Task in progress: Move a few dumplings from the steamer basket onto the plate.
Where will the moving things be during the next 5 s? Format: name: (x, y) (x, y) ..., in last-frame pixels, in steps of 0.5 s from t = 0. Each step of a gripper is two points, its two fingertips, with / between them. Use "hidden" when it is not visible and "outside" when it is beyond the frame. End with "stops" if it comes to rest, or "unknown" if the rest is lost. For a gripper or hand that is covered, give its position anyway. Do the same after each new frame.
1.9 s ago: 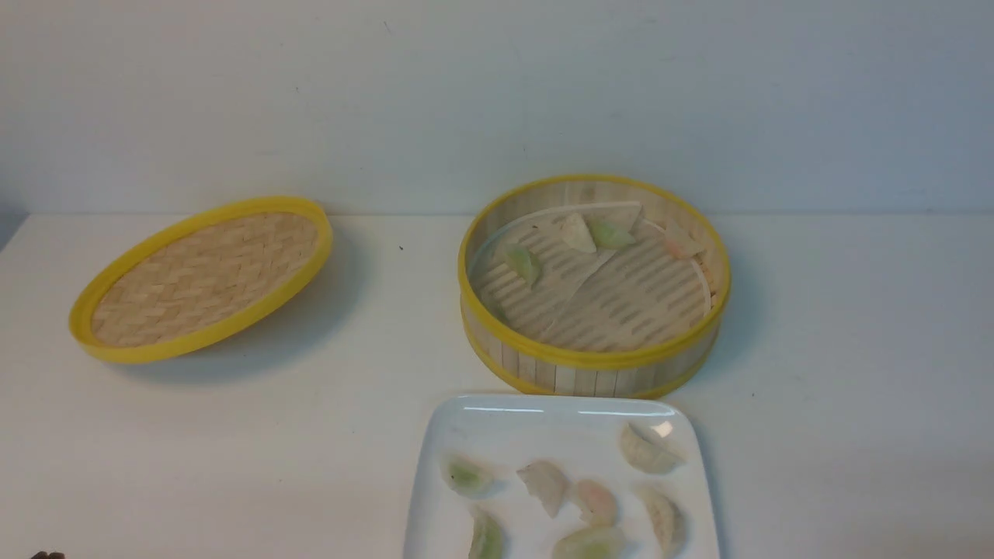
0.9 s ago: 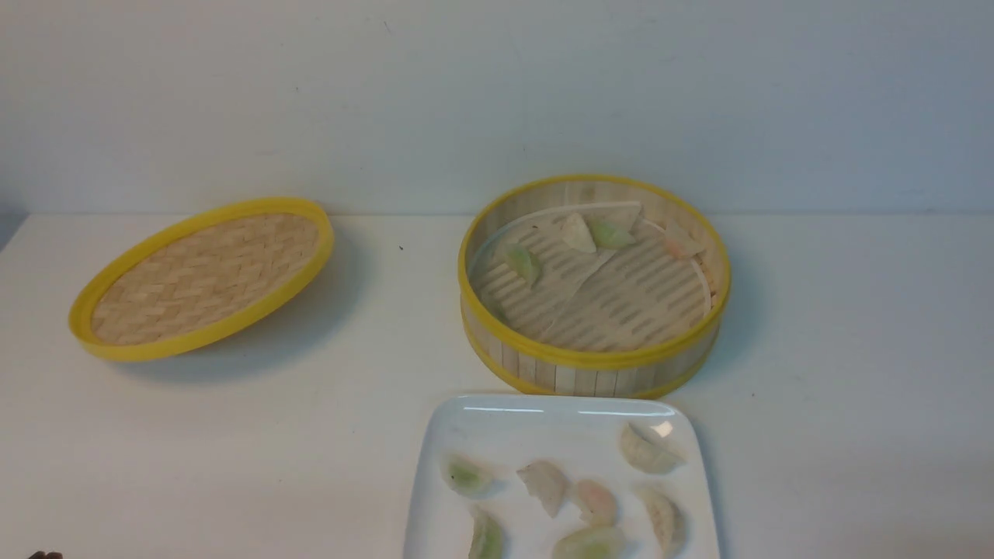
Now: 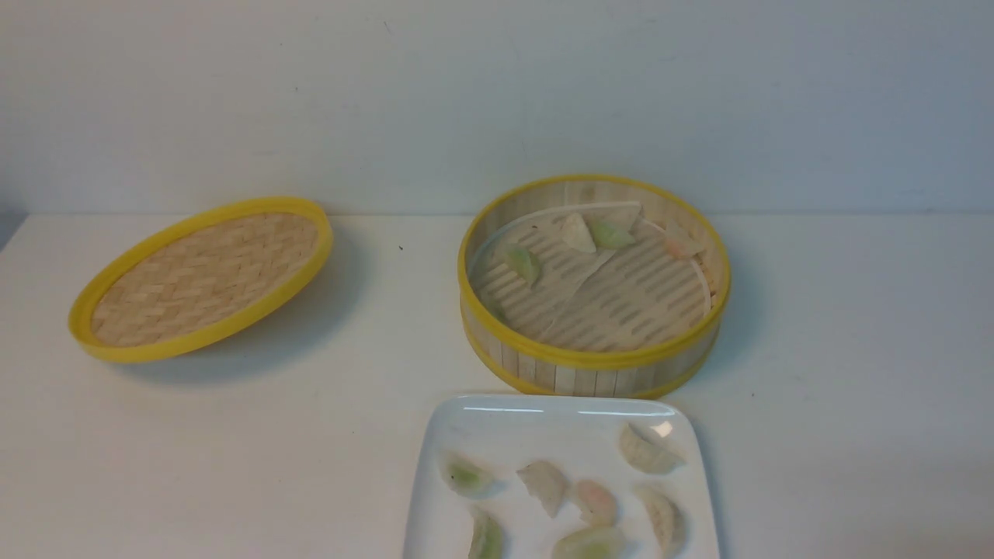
green dumpling: (523, 264) (523, 264) (523, 264) (523, 264) (523, 264) (523, 264) (519, 232) (514, 191) (442, 319) (462, 460) (502, 497)
robot's left gripper: outside outside (51, 256)/(51, 256) (417, 219)/(417, 219) (519, 223)/(522, 224) (506, 244)/(550, 267) (521, 266)/(537, 275) (520, 180)/(537, 189) (438, 233)/(459, 244) (457, 454)/(475, 467) (504, 450)/(540, 481)

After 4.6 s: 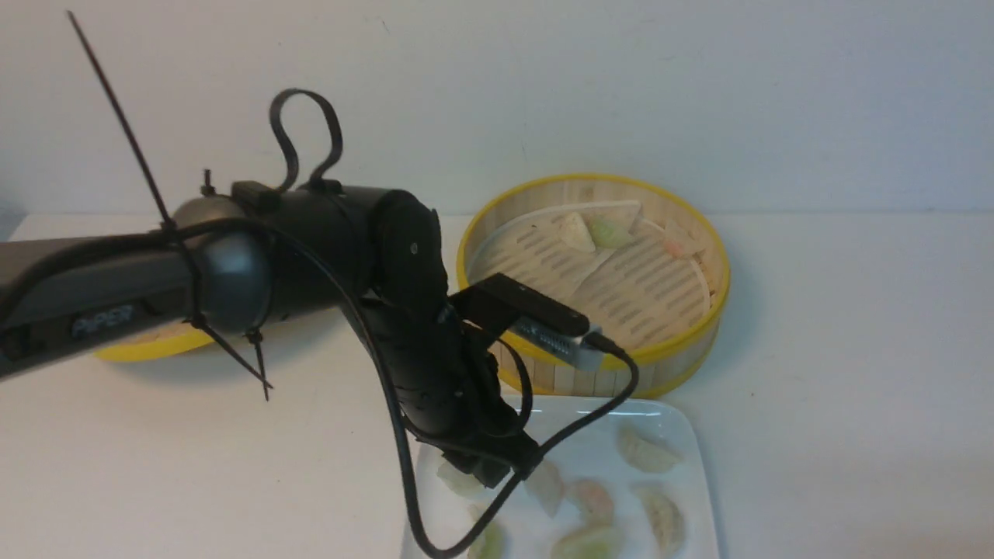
green dumpling: (481, 478) (508, 502) (523, 516) stops
green dumpling: (610, 233) hidden hidden (610, 233) (610, 233) (610, 233) (610, 233) (610, 233) (614, 222) (633, 169) (656, 110)
robot's left gripper: (475, 458)/(493, 471) (508, 433)/(552, 470) (507, 300)/(508, 300) (317, 289)/(317, 289) (123, 337)/(123, 337) (104, 364)/(104, 364) (91, 399)/(91, 399) (34, 447)/(34, 447) outside outside outside
robot's right gripper: outside outside outside outside outside outside (819, 134)/(819, 134) (657, 173)/(658, 173) (602, 210)/(629, 202) (603, 241)/(619, 236) (637, 100)/(655, 96)

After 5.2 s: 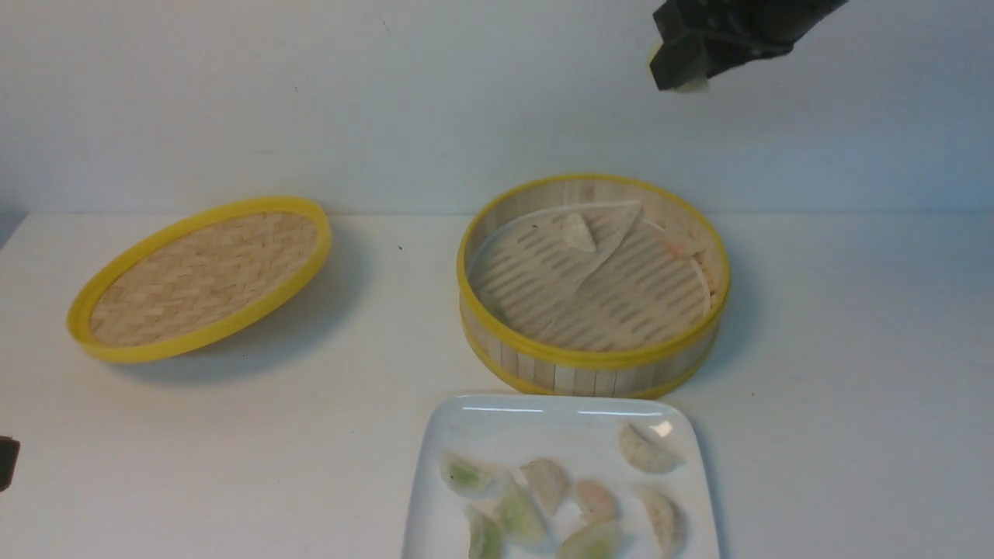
green dumpling: (677, 71) (645, 418) (620, 477) stops
robot's left gripper: outside (21, 453)/(21, 453) (41, 471)/(41, 471) (63, 429)/(63, 429) (89, 322)/(89, 322) (50, 337)/(50, 337) outside outside outside outside outside
robot's right gripper: (661, 81)/(682, 77) (649, 434)/(668, 425) (608, 451)/(652, 435) (723, 214)/(725, 214) outside outside outside outside outside outside outside

